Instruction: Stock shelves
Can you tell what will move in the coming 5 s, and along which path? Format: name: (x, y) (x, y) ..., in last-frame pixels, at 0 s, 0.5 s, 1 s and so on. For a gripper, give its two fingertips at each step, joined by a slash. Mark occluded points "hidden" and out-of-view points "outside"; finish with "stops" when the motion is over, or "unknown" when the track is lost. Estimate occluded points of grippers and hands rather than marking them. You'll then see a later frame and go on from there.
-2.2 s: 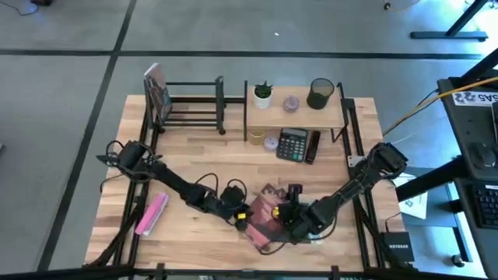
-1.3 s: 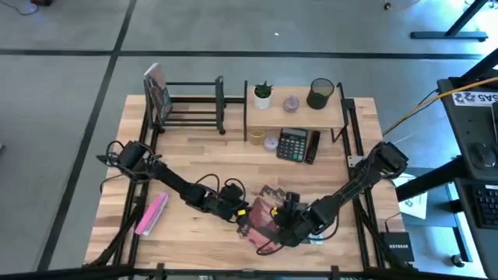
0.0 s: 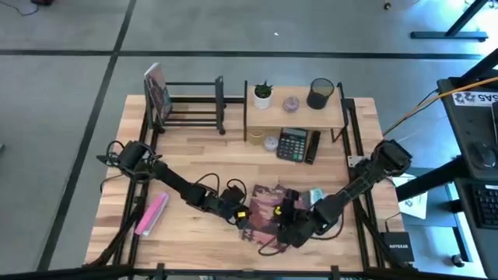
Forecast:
maroon patterned magazine: (268, 215) (266, 213) (269, 212) (264, 211) (258, 208) (241, 181) (208, 130) (181, 84) (162, 85) (168, 89) (168, 91)
left gripper: (250, 226)/(244, 232) (249, 226)/(243, 233) (251, 224)/(244, 231) (248, 225)/(244, 229) (245, 223)/(243, 226) (230, 196)/(228, 199) (205, 149)/(203, 151) (186, 105)/(183, 105) (167, 98)/(164, 98) (171, 101)/(167, 101) (170, 102)/(167, 102)
right gripper: (266, 213)/(259, 229) (258, 212)/(253, 227) (267, 210)/(261, 226) (263, 211)/(258, 225) (262, 211)/(256, 224) (267, 207)/(260, 222) (271, 205)/(263, 220) (271, 205)/(264, 219) (273, 199)/(266, 213) (262, 192)/(261, 205) (255, 187)/(255, 201)

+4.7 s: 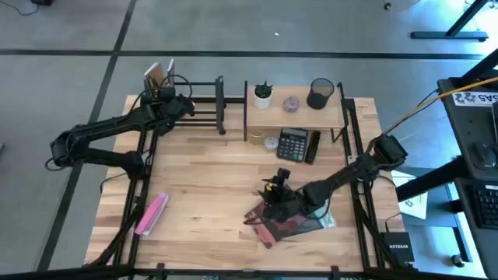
left gripper: (171, 102)/(168, 102) (170, 102)/(167, 102) (169, 102)/(165, 102) (169, 104)/(165, 104) (169, 107)/(163, 108) (172, 105)/(162, 108) (187, 101)/(180, 102) (181, 104)/(176, 105) (170, 102)/(166, 103) (185, 100)/(181, 99) (221, 154)/(218, 158)
right gripper: (258, 191)/(258, 205) (254, 185)/(253, 198) (250, 179)/(248, 192) (249, 177)/(246, 189) (249, 177)/(246, 189) (249, 177)/(246, 189) (247, 177)/(245, 189) (247, 178)/(244, 191) (247, 178)/(244, 191) (248, 178)/(247, 191) (272, 198)/(272, 212)

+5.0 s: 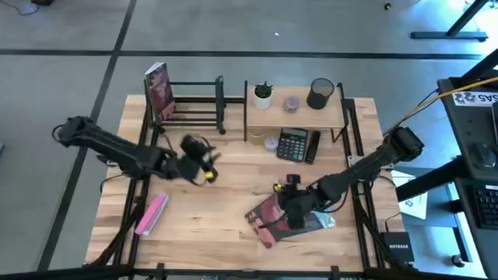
maroon patterned magazine: (277, 216) (263, 211) (251, 205) (257, 209) (261, 211) (261, 210) (257, 208) (251, 207) (252, 208) stops
left gripper: (221, 154)/(218, 158) (237, 190)/(230, 198) (244, 205)/(234, 213) (245, 208)/(235, 217) (247, 210)/(236, 218) (247, 209)/(237, 217) (247, 208)/(237, 217) (243, 208)/(235, 215) (240, 205)/(232, 212) (241, 207)/(234, 214) (241, 210)/(236, 215)
right gripper: (272, 198)/(272, 212) (277, 202)/(277, 210) (272, 196)/(272, 202) (269, 195)/(269, 201) (266, 195)/(266, 201) (265, 201)/(265, 207) (266, 206)/(265, 212) (261, 203)/(261, 211) (263, 205)/(262, 213) stops

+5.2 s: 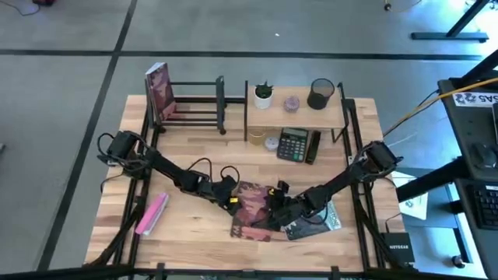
maroon patterned magazine: (254, 211) (240, 199) (223, 154) (191, 107) (178, 97) (174, 93) (173, 93) (170, 92) stops
left gripper: (240, 212)/(237, 215) (230, 203)/(228, 206) (215, 165)/(213, 168) (191, 124)/(188, 124) (181, 111)/(178, 111) (177, 104)/(174, 104) (175, 103)/(172, 103) (173, 102)/(170, 102) (173, 104)/(170, 104) (174, 105)/(167, 106) (174, 103)/(162, 108)

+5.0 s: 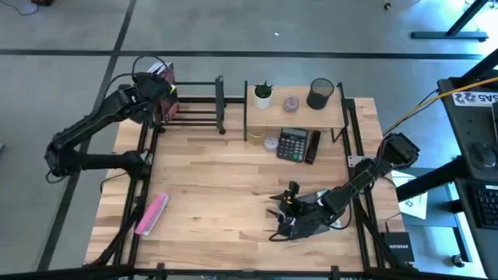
gray magazine with teal title: (309, 215) (309, 215) (309, 215) (309, 215) (309, 215) (309, 215) (309, 215) (309, 215) (302, 215) (265, 215) (263, 215)
left gripper: (174, 103)/(161, 108) (193, 102)/(183, 104) (195, 105)/(189, 106) (185, 104)/(180, 105) (175, 103)/(170, 104) (178, 104)/(173, 104) (194, 110)/(190, 109) (218, 168)/(215, 169) (239, 196)/(236, 200) (246, 198)/(241, 204) (246, 195)/(240, 205)
right gripper: (268, 198)/(265, 209) (268, 197)/(265, 209) (268, 197)/(265, 209) (268, 198)/(265, 209) (268, 198)/(265, 209) (269, 198)/(266, 210) (273, 204)/(271, 217) (297, 215)/(295, 224) (288, 215)/(286, 223) (258, 210)/(257, 217) (281, 213)/(280, 218)

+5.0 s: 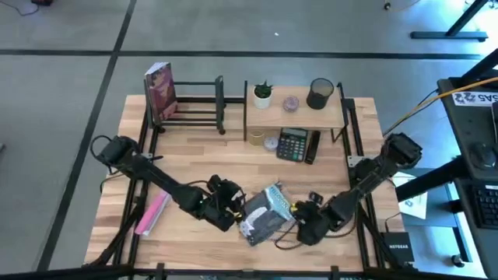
gray magazine with teal title: (263, 215) (261, 214) (256, 212) (251, 210) (244, 212) (244, 215) (237, 219) (236, 218) (234, 216) (230, 213) (228, 212)
left gripper: (246, 194)/(240, 205) (251, 212)/(242, 220) (245, 214)/(238, 221) (240, 215)/(235, 222) (234, 207)/(229, 218) (232, 209)/(226, 222) (233, 210)/(226, 222) (229, 212)/(225, 220) (226, 212)/(223, 217) (221, 209)/(218, 212) (216, 205)/(213, 208)
right gripper: (282, 213)/(281, 219) (279, 208)/(278, 213) (274, 204)/(273, 210) (268, 200)/(268, 206) (258, 198)/(257, 204) (258, 198)/(257, 205) (252, 204)/(251, 210) (252, 203)/(251, 210) (252, 201)/(251, 211) (254, 200)/(251, 214) (254, 200)/(251, 216)

